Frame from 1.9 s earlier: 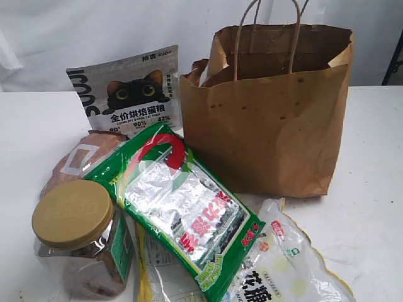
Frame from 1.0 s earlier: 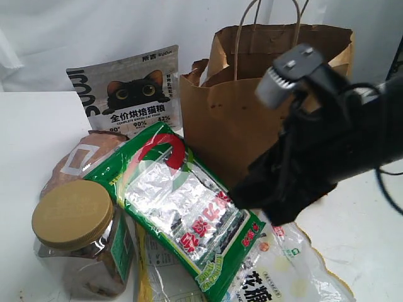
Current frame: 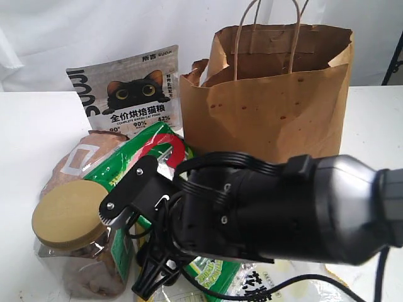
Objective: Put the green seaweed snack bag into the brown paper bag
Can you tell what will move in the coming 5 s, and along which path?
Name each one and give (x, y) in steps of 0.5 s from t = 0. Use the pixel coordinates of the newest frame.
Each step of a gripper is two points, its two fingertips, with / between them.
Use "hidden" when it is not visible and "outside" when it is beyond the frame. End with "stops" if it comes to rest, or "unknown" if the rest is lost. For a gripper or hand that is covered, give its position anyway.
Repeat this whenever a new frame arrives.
green seaweed snack bag: (180, 205) (186, 206) (170, 194) (118, 101) hidden hidden (257, 3) (261, 5) (277, 10) (276, 9) (261, 3)
black robot gripper: (173, 249)/(198, 217) (184, 230)/(190, 223) (167, 220)/(173, 214) (133, 138)/(140, 133) outside outside outside outside (283, 9)/(288, 5) outside outside

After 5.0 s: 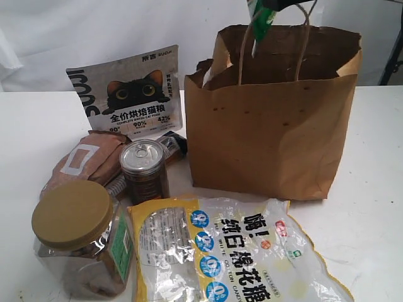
green seaweed snack bag: (261, 3) (264, 18) (268, 32) (271, 47) (238, 104) stops
black robot gripper: outside outside outside (272, 35)/(277, 28) (271, 49)/(277, 19) outside outside outside outside outside outside

